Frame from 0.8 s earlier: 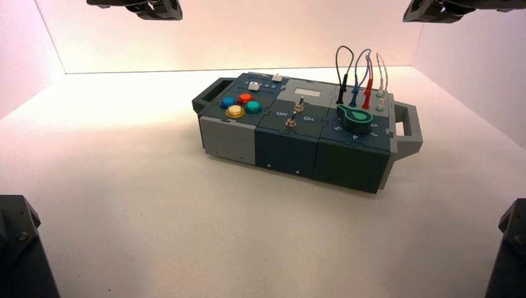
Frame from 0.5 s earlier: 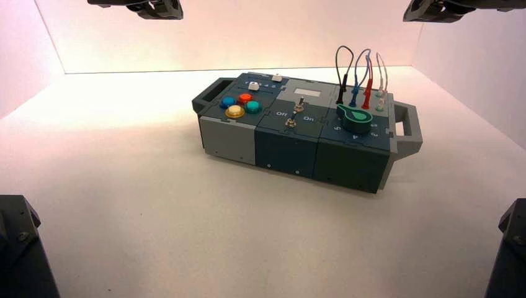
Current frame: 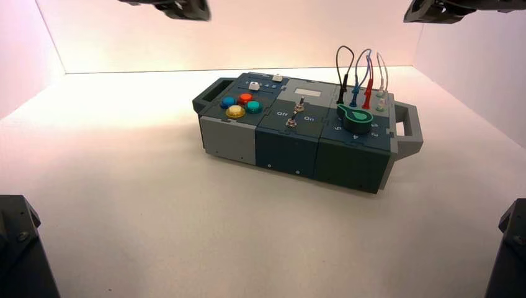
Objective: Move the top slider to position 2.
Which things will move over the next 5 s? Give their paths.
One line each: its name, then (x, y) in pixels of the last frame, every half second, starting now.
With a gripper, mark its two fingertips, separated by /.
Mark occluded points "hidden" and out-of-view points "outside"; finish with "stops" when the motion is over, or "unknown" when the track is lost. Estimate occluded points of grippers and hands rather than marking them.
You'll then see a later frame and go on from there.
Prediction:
white slider knob: (277, 77) (277, 77) (277, 77) (277, 77) (277, 77) (277, 77) (270, 76) (264, 75) stops
robot's left gripper: (208, 15)/(208, 15) (243, 20)/(243, 20) (260, 39)/(260, 39) (279, 46)/(279, 46) (287, 59)/(287, 59) (287, 67)/(287, 67) (278, 71)/(278, 71) (268, 70)/(269, 70) (268, 70)/(268, 70) (279, 68)/(280, 68) (268, 46)/(268, 46)

